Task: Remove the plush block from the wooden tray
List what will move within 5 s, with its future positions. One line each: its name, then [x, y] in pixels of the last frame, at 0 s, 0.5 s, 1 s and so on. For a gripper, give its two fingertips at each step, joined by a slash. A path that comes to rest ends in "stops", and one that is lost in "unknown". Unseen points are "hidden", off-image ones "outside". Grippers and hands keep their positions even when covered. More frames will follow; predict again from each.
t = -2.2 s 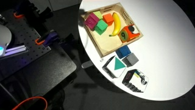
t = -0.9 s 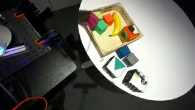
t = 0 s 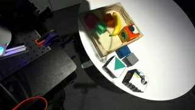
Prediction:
gripper: outside [123, 3]/outside [132, 19]/[119, 5] [134, 27]/[122, 13] [135, 27]/[122, 13] [139, 26]/[127, 13] [139, 28]/[128, 16] [138, 32]/[127, 22] [135, 34]/[126, 24] [133, 30]/[128, 26] [131, 27]/[130, 26]

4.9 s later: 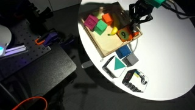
orange plush block with number 9: [128, 32] [133, 28] [142, 12] hidden hidden hidden hidden hidden [107, 0] [105, 0] [105, 1]
gripper: [131, 27]/[130, 27] [136, 22]/[135, 22] [146, 5]/[146, 5] outside outside outside outside outside outside outside outside

